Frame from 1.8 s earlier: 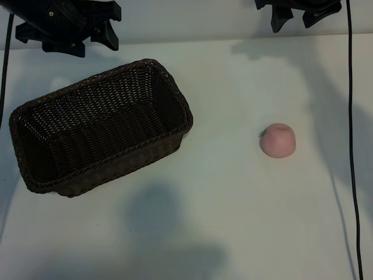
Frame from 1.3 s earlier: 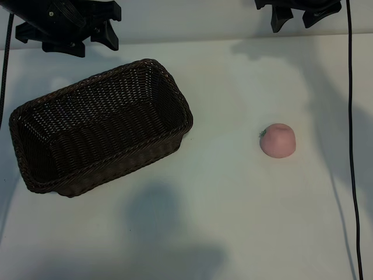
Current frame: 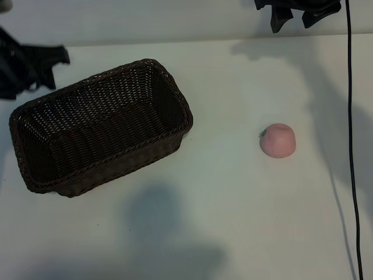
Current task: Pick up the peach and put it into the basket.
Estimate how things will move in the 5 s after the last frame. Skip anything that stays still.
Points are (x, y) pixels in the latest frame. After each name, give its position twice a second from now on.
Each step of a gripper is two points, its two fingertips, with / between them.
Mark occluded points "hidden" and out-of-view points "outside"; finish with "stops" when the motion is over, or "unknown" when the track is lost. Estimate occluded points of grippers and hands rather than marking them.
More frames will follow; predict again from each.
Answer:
dark brown wicker basket: (101, 127) (101, 127) (101, 127) (101, 127) (102, 126) (106, 125) (119, 123) (132, 120) (146, 113) (160, 105) (172, 100)
robot's left gripper: (19, 91)/(52, 83) (4, 149)/(37, 137) outside/(27, 150) (22, 164)/(50, 150) (32, 172)/(59, 159) (39, 171)/(56, 163) (40, 167)/(45, 164) (65, 153)/(69, 151) (64, 115)/(68, 114) (83, 101)/(87, 100) (106, 116)/(110, 115)

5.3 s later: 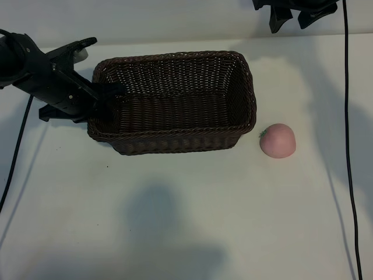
robot's left gripper: (109, 120)/(112, 119) (100, 120)/(123, 112) (74, 89)/(102, 82) (43, 81)/(74, 76) (39, 81)/(70, 75) (31, 59)/(64, 54) (28, 53)/(61, 48) (28, 51)/(60, 46) (26, 48)/(59, 44) (26, 45)/(59, 41) (26, 44)/(59, 40)
robot's right gripper: (273, 28)/(298, 25) (273, 28)/(298, 25) (273, 28)/(298, 25) (273, 28)/(298, 25) (274, 24)/(300, 20) (275, 12)/(301, 10) (297, 73)/(323, 68) (294, 125)/(317, 121) (274, 127)/(296, 126) (276, 124)/(298, 122) (274, 126)/(295, 124)

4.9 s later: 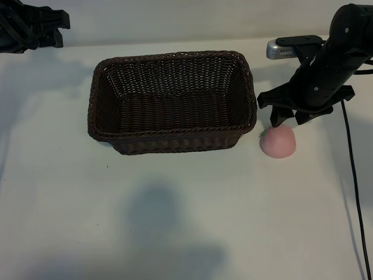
pink peach: (278, 141) (277, 141) (276, 141) (277, 141) (297, 98) (249, 85) (202, 92) (199, 107) (200, 109) (200, 111) (204, 123)
robot's left gripper: (26, 45)/(59, 41) (26, 44)/(59, 40) (26, 43)/(59, 39) (27, 42)/(59, 38) (27, 42)/(59, 38) (27, 42)/(59, 38) (31, 42)/(63, 37) (45, 49)/(75, 42) (54, 56)/(83, 48) stops
robot's right gripper: (274, 124)/(296, 121) (272, 134)/(293, 132) (270, 138)/(283, 137) (278, 139)/(280, 139) (299, 93)/(301, 93) (262, 66)/(264, 65) (202, 84)/(204, 83) (199, 101)/(200, 101) (200, 103)/(202, 102) (194, 104)/(200, 102) (182, 100)/(206, 90)

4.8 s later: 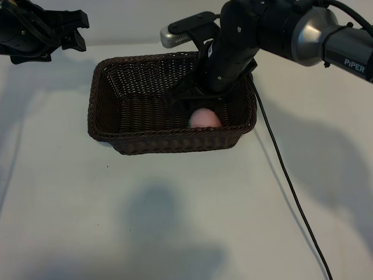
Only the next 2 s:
robot's right gripper: (185, 106)/(206, 97) (184, 83)/(208, 73) (231, 72)/(256, 65) (245, 69)/(270, 62) (248, 68)/(272, 61)

